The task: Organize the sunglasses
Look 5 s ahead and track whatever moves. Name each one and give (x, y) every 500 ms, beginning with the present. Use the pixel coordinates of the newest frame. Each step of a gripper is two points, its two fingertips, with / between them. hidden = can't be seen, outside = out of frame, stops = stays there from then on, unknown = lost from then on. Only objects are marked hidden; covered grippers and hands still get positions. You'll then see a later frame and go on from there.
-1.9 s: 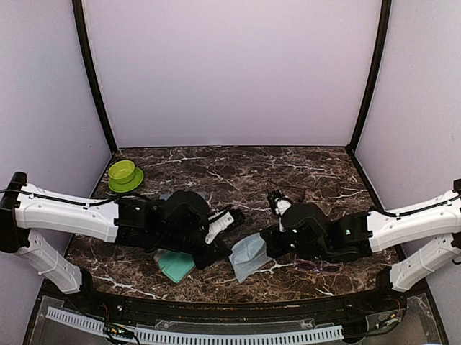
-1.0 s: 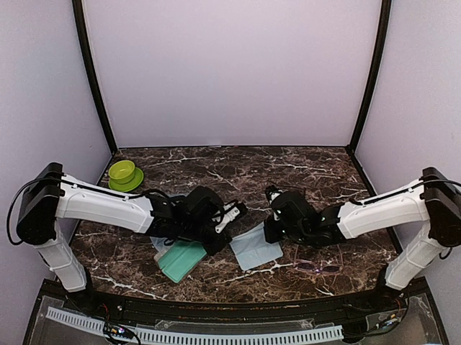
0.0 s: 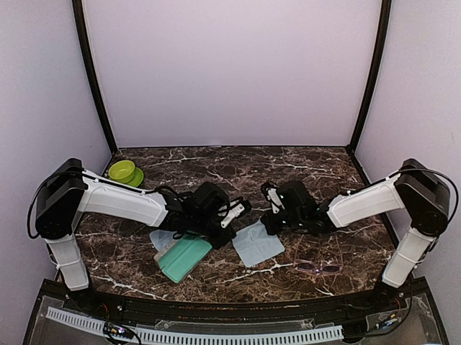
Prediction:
robot's left gripper: (234, 236)/(235, 236) (233, 236)/(233, 237) (224, 228)/(233, 238) (228, 230)/(243, 244) (241, 245)/(252, 260) (243, 257)/(251, 271) (241, 268)/(246, 279) (239, 270)/(243, 279) (235, 271)/(238, 280) (233, 244)/(240, 257) (225, 228)/(235, 236)
robot's right gripper: (262, 219)/(263, 219) (264, 224)/(272, 221) (266, 233)/(275, 229) (268, 248)/(277, 245) (266, 253)/(275, 250) (265, 261)/(274, 258) (268, 261)/(277, 257) (273, 235)/(283, 232) (270, 231)/(278, 228) (265, 231)/(272, 228) (265, 231)/(269, 229)

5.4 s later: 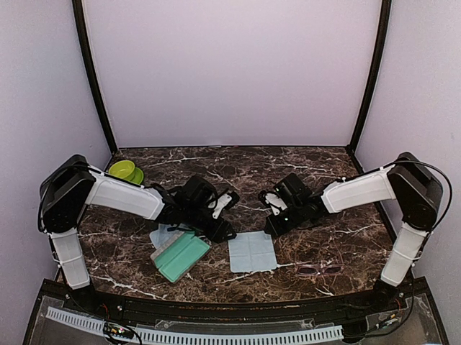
robot's left gripper: (226, 230)/(235, 236) (232, 227)/(238, 232) (230, 232)/(236, 236) (232, 234)/(236, 236) (233, 233)/(235, 235) (235, 234)/(235, 234) (236, 239)/(236, 239) (238, 240)/(238, 240) (236, 244)/(237, 245) (235, 252)/(235, 253) (236, 253)/(236, 254)
robot's right gripper: (265, 231)/(267, 230) (266, 230)/(268, 230) (267, 230)/(268, 229) (267, 230)/(268, 230) (268, 231)/(269, 230) (268, 230)/(269, 230) (270, 230)/(271, 229) (272, 232)/(272, 232) (271, 241)/(271, 240) (272, 246)/(273, 245) (273, 249)/(274, 249)

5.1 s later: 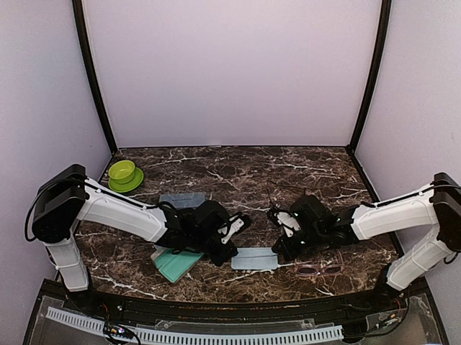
robot's left gripper: (236, 254)/(236, 254) (236, 255)/(236, 256) (236, 256)/(236, 256) (236, 257)/(236, 258) (236, 258)/(236, 258) (236, 259)/(236, 259) (237, 260)/(237, 261) (235, 261)/(236, 262) (235, 261)/(236, 263) (235, 263)/(238, 267) (234, 264)/(239, 269)
robot's right gripper: (273, 250)/(273, 250) (272, 251)/(273, 251) (273, 254)/(273, 253) (273, 254)/(273, 254) (273, 255)/(274, 255) (273, 256)/(273, 255) (272, 257)/(273, 256) (273, 257)/(273, 257) (272, 258)/(274, 257) (272, 261)/(275, 259) (272, 264)/(276, 261)

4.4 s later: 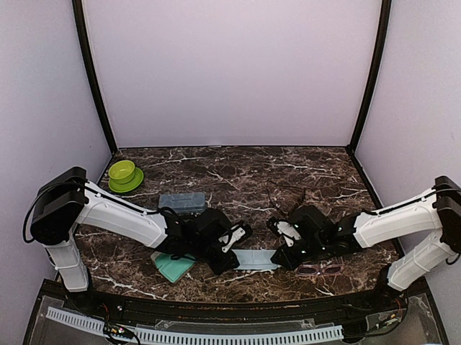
open glasses case with teal lining: (181, 256) (181, 256) (181, 256) (181, 256) (181, 256) (185, 253) (202, 240) (221, 227) (231, 221) stops
robot's left gripper: (235, 263)/(238, 266) (234, 264)/(238, 268) (233, 256)/(241, 266) (196, 224)/(211, 238) (177, 233)/(187, 242) (189, 228)/(193, 232) (211, 216)/(214, 220) (239, 199)/(241, 204) (247, 201)/(249, 210) (250, 191)/(254, 208) (223, 200)/(232, 218)
robot's right gripper: (272, 260)/(275, 258) (271, 264)/(275, 261) (271, 254)/(280, 249) (271, 247)/(280, 241) (270, 247)/(278, 242) (273, 247)/(280, 243) (275, 244)/(282, 240) (278, 243)/(285, 239) (279, 244)/(286, 241) (278, 246)/(285, 242) (276, 252)/(283, 249)

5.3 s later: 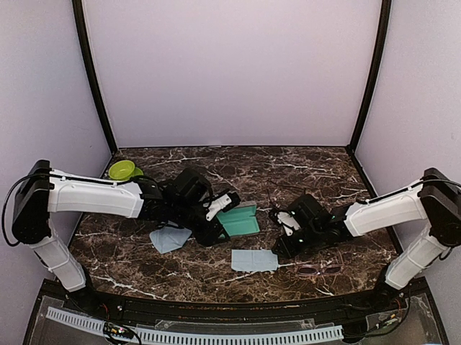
light blue cleaning cloth: (254, 260) (254, 260) (254, 260) (254, 260) (254, 260) (250, 252) (245, 242) (241, 231) (233, 231) stops
robot's left gripper: (221, 228)/(229, 240) (228, 243)/(234, 251) (230, 248)/(234, 253) (232, 249)/(234, 252) (233, 250)/(235, 252) (234, 250)/(234, 250) (232, 242)/(232, 243) (222, 228)/(223, 228) (213, 223)/(213, 224) stops
robot's right gripper: (273, 251)/(278, 247) (274, 251)/(278, 249) (274, 251)/(278, 249) (275, 250)/(278, 249) (275, 250)/(277, 249) (276, 249)/(277, 249) (272, 241)/(272, 241) (259, 220)/(259, 220) (252, 217)/(253, 217) stops

